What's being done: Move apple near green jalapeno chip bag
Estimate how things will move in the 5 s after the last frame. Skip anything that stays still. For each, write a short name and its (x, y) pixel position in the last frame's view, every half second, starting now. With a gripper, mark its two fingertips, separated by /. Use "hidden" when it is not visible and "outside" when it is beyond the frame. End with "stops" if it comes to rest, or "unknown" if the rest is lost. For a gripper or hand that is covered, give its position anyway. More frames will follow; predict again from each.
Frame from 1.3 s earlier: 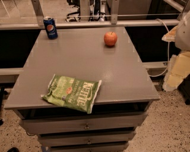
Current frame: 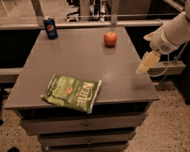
red apple: (110, 39) (110, 39) (110, 39) (110, 39) (110, 39) (110, 39) (111, 38) (111, 38) (111, 41) (115, 47) (118, 61)
robot gripper: (138, 72)/(145, 37) (132, 68)/(141, 35) (126, 63)/(138, 33) (118, 57)/(133, 30) (111, 47)/(129, 26) (107, 44)/(126, 28) (108, 42)/(121, 31) (108, 41)/(115, 34) (110, 44)/(116, 36) (114, 50)/(120, 42) (119, 65)/(123, 54)

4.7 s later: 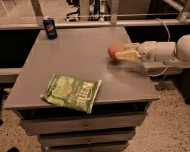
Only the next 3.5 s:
red apple: (116, 52) (118, 62) (119, 66) (115, 71) (111, 74) (109, 76) stops
robot gripper: (116, 55)/(122, 46) (120, 67)/(123, 55) (122, 72)/(124, 58) (118, 77)/(120, 62) (115, 81)/(115, 65) (114, 83)/(114, 67) (115, 85)/(115, 68) (132, 86)/(129, 56)

